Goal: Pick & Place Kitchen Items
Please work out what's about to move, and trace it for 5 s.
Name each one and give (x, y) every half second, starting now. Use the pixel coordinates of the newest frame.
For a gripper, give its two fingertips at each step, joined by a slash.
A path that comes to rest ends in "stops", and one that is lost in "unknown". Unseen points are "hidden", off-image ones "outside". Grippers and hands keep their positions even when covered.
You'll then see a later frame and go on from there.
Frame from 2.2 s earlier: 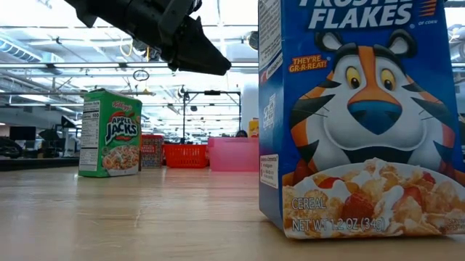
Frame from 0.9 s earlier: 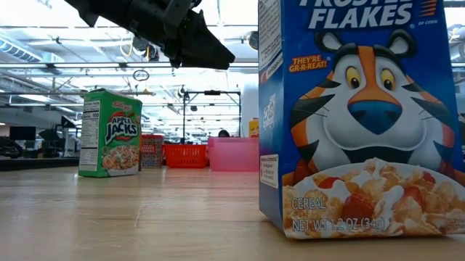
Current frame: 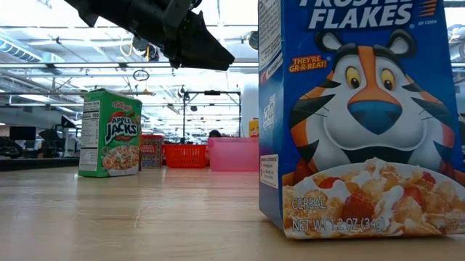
robot's right gripper: (291, 85)/(294, 86) (320, 52)/(319, 58) (396, 22)/(386, 35) outside outside outside outside outside outside outside outside

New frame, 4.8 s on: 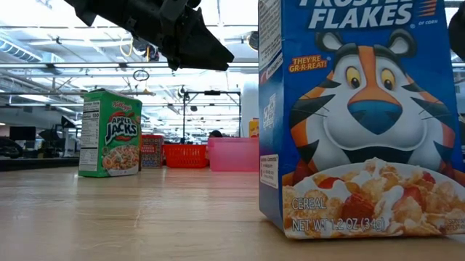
robot's left gripper: (229, 65)/(233, 58) (229, 65)/(233, 58) (229, 65)/(233, 58) (229, 65)/(233, 58) (229, 65)/(234, 57) (227, 67)/(232, 59) (236, 47)/(240, 39) (238, 41)/(243, 34) stops
robot's right gripper: outside outside outside outside (333, 66)/(335, 71) (306, 87)/(308, 90) (306, 108)/(309, 109) (306, 121)/(308, 121) (302, 117)/(304, 118) (299, 115)/(303, 116) (293, 112)/(299, 114)

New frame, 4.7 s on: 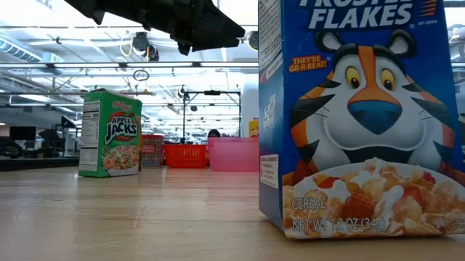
robot's left gripper: (239, 40)/(244, 32) (239, 41)/(243, 33) (238, 45)/(242, 37) (235, 53)/(240, 44) (232, 58)/(236, 48) (231, 56)/(234, 46) (229, 61)/(232, 50) stops
robot's right gripper: (298, 115)/(304, 115) (285, 107)/(290, 109) (284, 85)/(286, 88) (321, 44)/(319, 50) (390, 47)/(381, 57) outside/(454, 89) outside outside outside outside (461, 140)/(447, 145)

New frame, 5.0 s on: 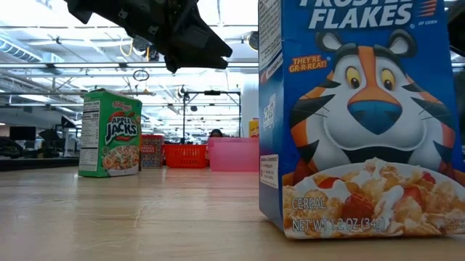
robot's left gripper: (228, 63)/(231, 52) (228, 63)/(231, 52) (228, 63)/(231, 52) (228, 63)/(231, 52) (232, 55)/(235, 43) (237, 44)/(240, 32) (236, 44)/(240, 33) (236, 44)/(240, 33) (236, 46)/(239, 34) (236, 46)/(239, 35) (235, 50)/(238, 38)
robot's right gripper: (461, 140)/(447, 145) (350, 75)/(346, 81) (309, 79)/(310, 82) (303, 85)/(305, 87) (301, 99)/(304, 100) (293, 106)/(296, 107) (294, 120)/(297, 121) (291, 117)/(297, 118) (273, 93)/(276, 96) (265, 74)/(266, 78) (292, 53)/(287, 61)

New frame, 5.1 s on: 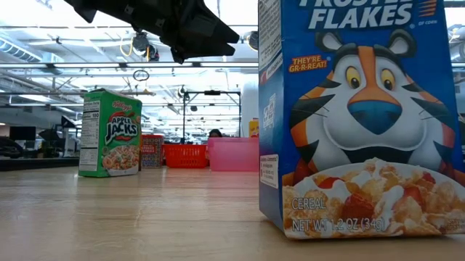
robot's right gripper: (301, 54)/(295, 62) (356, 81)/(346, 89) (379, 120)/(355, 132) (372, 156)/(345, 163) (349, 178)/(327, 182) (336, 170)/(317, 173) (332, 180)/(324, 181) (323, 179)/(318, 180) (319, 130)/(316, 132) (310, 88)/(310, 90) (301, 97)/(303, 99)

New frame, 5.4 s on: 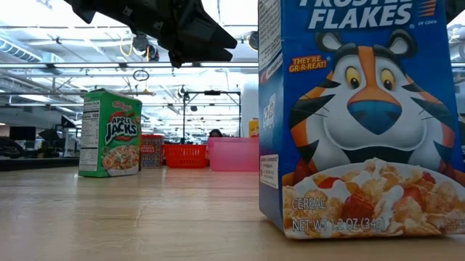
robot's right gripper: (306, 104)/(308, 105) (309, 108)/(311, 109) (299, 115)/(301, 116) (293, 123)/(296, 123) (292, 123)/(296, 123) (291, 123)/(297, 123) (278, 109)/(284, 111) (271, 69)/(271, 76) (334, 4)/(319, 22) outside outside

